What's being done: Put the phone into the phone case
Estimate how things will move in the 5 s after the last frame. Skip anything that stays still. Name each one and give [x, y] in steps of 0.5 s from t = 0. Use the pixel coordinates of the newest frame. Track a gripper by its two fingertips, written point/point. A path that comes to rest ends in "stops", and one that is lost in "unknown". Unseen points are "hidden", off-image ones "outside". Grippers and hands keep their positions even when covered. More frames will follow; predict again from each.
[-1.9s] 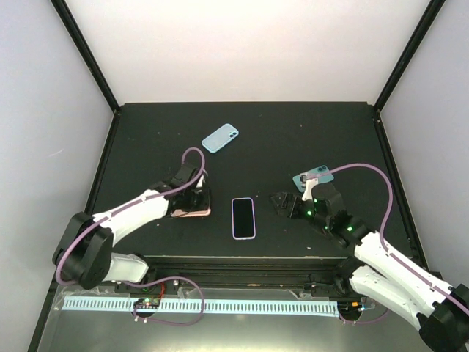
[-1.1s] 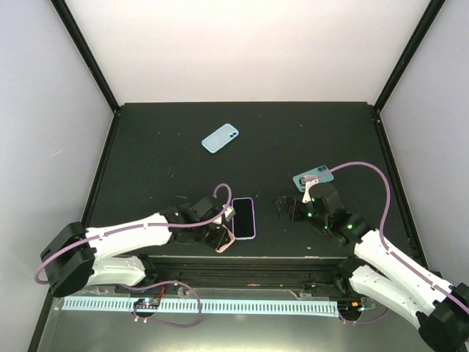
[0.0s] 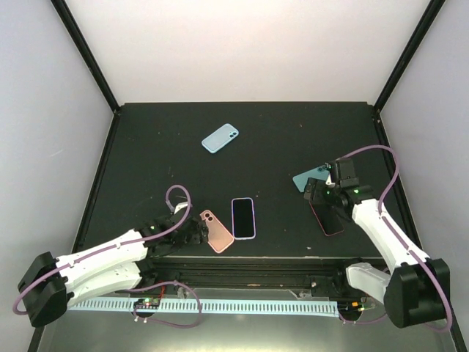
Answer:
black phone with magenta edge: [326, 216] [326, 216] [326, 216] [324, 216] [318, 216] [312, 219] [309, 223] [309, 224] [309, 224] [304, 217] [297, 210]
robot's left gripper: [183, 234]/[208, 230] [182, 236]/[206, 230] [183, 232]/[206, 226] [184, 227]/[205, 222] [186, 227]/[207, 222] [186, 227]/[207, 222] [186, 227]/[207, 221] [194, 227]/[213, 222] [197, 228]/[215, 223] [198, 227]/[216, 222] [201, 224]/[219, 220]
robot's right gripper: [305, 188]/[331, 195] [320, 198]/[341, 214] [323, 199]/[344, 215] [317, 194]/[335, 209] [299, 187]/[316, 198] [277, 196]/[295, 202] [271, 214]/[289, 218] [296, 215]/[315, 230] [302, 218]/[321, 236] [297, 206]/[317, 221] [288, 199]/[308, 209]

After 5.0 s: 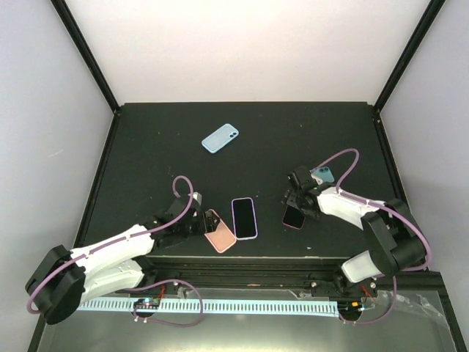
black phone with magenta edge: [297, 209] [293, 207] [290, 209] [285, 213] [272, 213] [237, 214] [217, 221] [212, 225] [214, 228] [217, 229] [219, 231]
robot's left gripper: [201, 224]/[219, 220] [202, 225]/[220, 221] [203, 227]/[221, 223] [208, 221]/[226, 217] [187, 220]/[206, 211] [182, 226]/[197, 214] [177, 224]/[190, 211] [178, 227]/[191, 213] [180, 228]/[192, 214] [184, 229]/[195, 216] [186, 229]/[196, 217]
robot's right gripper: [288, 199]/[308, 208] [282, 201]/[301, 206] [280, 202]/[299, 205] [275, 209]/[294, 210] [262, 207]/[279, 206] [222, 210]/[238, 203] [203, 224]/[219, 214] [200, 227]/[215, 217] [204, 230]/[219, 219] [206, 228]/[222, 219] [207, 230]/[224, 220]

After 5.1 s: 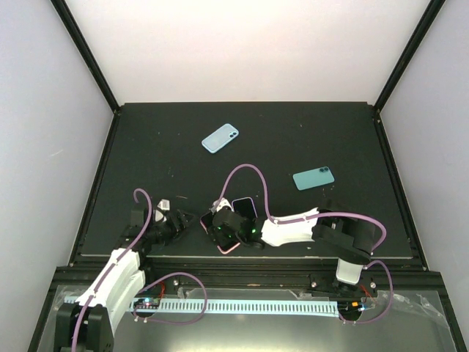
robot's left gripper: [186, 230]/[197, 217] [187, 230]/[197, 218] [188, 232]/[198, 221] [193, 234]/[201, 225] [196, 235]/[203, 227] [199, 236]/[206, 230] [199, 236]/[206, 229] [200, 237]/[207, 231] stops
robot's right gripper: [208, 231]/[225, 220] [207, 233]/[227, 221] [213, 224]/[229, 217] [216, 221]/[229, 216] [216, 228]/[228, 224] [215, 229]/[226, 227] [219, 232]/[228, 230] [217, 228]/[227, 225] [214, 228]/[224, 226] stops

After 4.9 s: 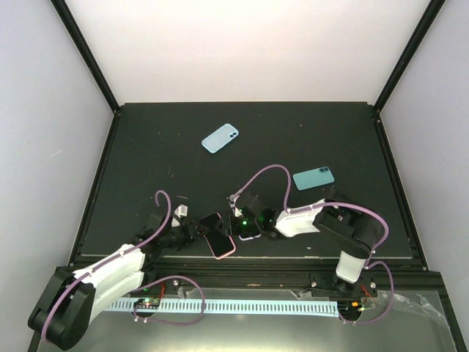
pink phone case: [218, 236] [218, 236] [218, 237] [218, 238] [219, 231] [222, 217] [223, 212] [224, 209] [226, 215] [228, 222] [229, 227]
black phone with magenta edge: [217, 235] [217, 235] [216, 236] [216, 238] [218, 231] [221, 216] [223, 211] [224, 209] [226, 214] [228, 222] [229, 227]
robot's left gripper: [204, 235]/[209, 230] [205, 235]/[209, 232] [205, 236]/[210, 232] [205, 237]/[209, 234] [207, 237]/[213, 231] [213, 221]/[213, 215] [216, 216]/[214, 214] [217, 215]/[216, 215] [217, 215]/[216, 215] [214, 208]/[212, 208] [213, 208]/[213, 207]
robot's right gripper: [214, 228]/[223, 227] [215, 228]/[224, 228] [215, 228]/[223, 228] [217, 229]/[221, 230] [222, 227]/[223, 228] [227, 203]/[228, 203] [229, 199]/[230, 199] [229, 200]/[231, 201] [229, 208]/[230, 208] [233, 216]/[233, 216] [234, 218]/[234, 217]

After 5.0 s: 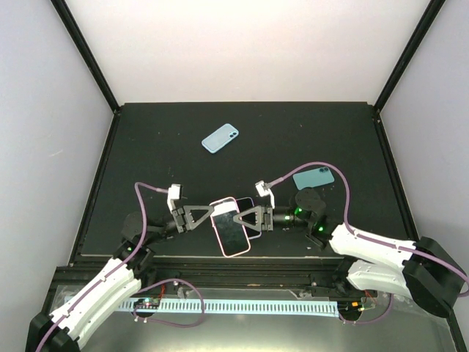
pink phone case: [229, 227] [230, 230] [231, 232] [233, 230] [234, 232] [240, 227] [256, 215] [272, 204] stops
black phone with magenta edge: [229, 227] [230, 230] [231, 232] [233, 230] [234, 232] [240, 227] [256, 215] [272, 204] stops
robot's left gripper: [213, 208]/[213, 208] [215, 210]/[215, 210] [217, 212]/[217, 212] [218, 212]/[219, 212] [219, 211]/[219, 211] [219, 211]/[220, 210] [220, 218]/[223, 213] [205, 213]/[218, 208] [197, 222]/[211, 218] [191, 220]/[206, 214] [189, 220]/[206, 215]
robot's right gripper: [234, 218]/[234, 218] [231, 213]/[234, 211] [231, 208]/[231, 208] [231, 208]/[235, 206] [236, 221]/[240, 219] [242, 220]/[242, 220] [252, 204]/[253, 204] [277, 197]/[279, 197] [279, 197]/[280, 198] [278, 196]/[282, 198] [282, 177]/[297, 182]

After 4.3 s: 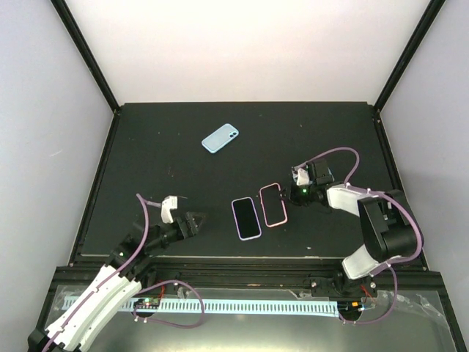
light blue phone case: [220, 138] [220, 138] [220, 138] [220, 138] [220, 138] [220, 138] [219, 139] [216, 140] [209, 142] [208, 142] [208, 148]
robot's left gripper: [193, 221]/[208, 216] [190, 220]/[206, 215] [189, 219]/[207, 214] [189, 195]/[208, 189] [200, 155]/[210, 150] [215, 142]/[224, 138] [212, 147]/[223, 143] [215, 153]/[227, 149] [213, 154]/[224, 153] [212, 153]/[220, 152] [217, 154]/[218, 154]
robot's right gripper: [277, 195]/[279, 196] [278, 188]/[289, 192] [290, 164]/[312, 171] [284, 165]/[304, 173] [283, 165]/[302, 171] [281, 173]/[299, 179] [280, 177]/[298, 183] [279, 181]/[296, 187] stops

